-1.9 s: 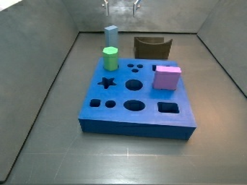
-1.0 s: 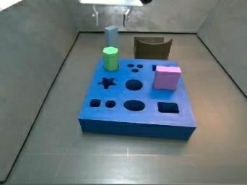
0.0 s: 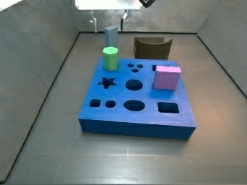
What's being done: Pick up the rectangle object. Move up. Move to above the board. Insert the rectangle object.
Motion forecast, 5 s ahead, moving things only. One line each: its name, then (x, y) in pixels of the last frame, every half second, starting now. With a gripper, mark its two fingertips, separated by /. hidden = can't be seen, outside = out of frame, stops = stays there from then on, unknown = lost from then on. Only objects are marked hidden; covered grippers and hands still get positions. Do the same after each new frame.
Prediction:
light blue rectangular block: (112, 41) (112, 41) (112, 41) (110, 42) (108, 42) stops
gripper: (122, 31)/(99, 32) (119, 33)/(97, 36) (117, 34)/(97, 38) (116, 37)/(97, 41) (113, 41)/(101, 44) (111, 43)/(103, 45) (110, 42)/(102, 44) (112, 42)/(103, 45) stops

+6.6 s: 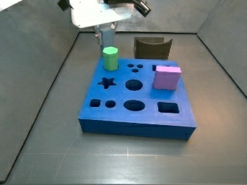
light blue rectangular block: (108, 43) (102, 28) (98, 12) (93, 0) hidden hidden (103, 9) (113, 22) (122, 33) (142, 53) (167, 66)
gripper: (111, 42)/(103, 44) (107, 29)/(97, 31) (102, 10)/(92, 11) outside outside outside (114, 6)/(96, 6) (125, 25)/(105, 23) (134, 35)/(113, 35) (155, 57)/(132, 57) (179, 66)/(155, 66)

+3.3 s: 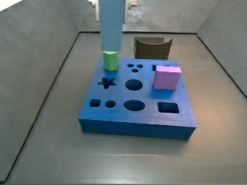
light blue rectangular block: (112, 21) (115, 24) (132, 47) (157, 61) (173, 69) (182, 74) (183, 69) (184, 69) (184, 68) (174, 80) (173, 81)
gripper: (123, 22)/(104, 21) (128, 26)/(108, 25) (146, 48)/(124, 48) (173, 65)/(150, 65) (194, 67)/(172, 68) (193, 73)/(170, 73) (194, 68)/(172, 68) (194, 68)/(172, 69) (195, 68)/(173, 69) (184, 80)/(164, 80) (183, 81)/(163, 81)

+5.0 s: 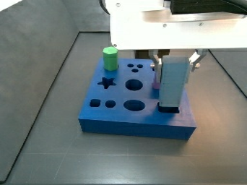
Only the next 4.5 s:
light blue rectangular block: (173, 81) (173, 84) (174, 87) (175, 87) (176, 85) (177, 84) (178, 83) (176, 87) (176, 93) (179, 92)
blue board with shaped holes: (137, 97) (137, 97) (137, 97) (138, 96) (139, 95) (139, 95) (139, 95) (138, 96) (140, 94) (145, 90)
purple block: (167, 78) (167, 78) (167, 78) (167, 77) (167, 75) (167, 76) (167, 76) (166, 77) (167, 74) (170, 69)
gripper: (183, 81)/(163, 81) (183, 87)/(162, 87) (186, 84)/(166, 86) (183, 87)/(164, 88) (184, 83)/(165, 85) (186, 87)/(167, 88) (187, 86)/(168, 86) (183, 87)/(164, 88) (180, 94)/(163, 95) (185, 93)/(169, 94)

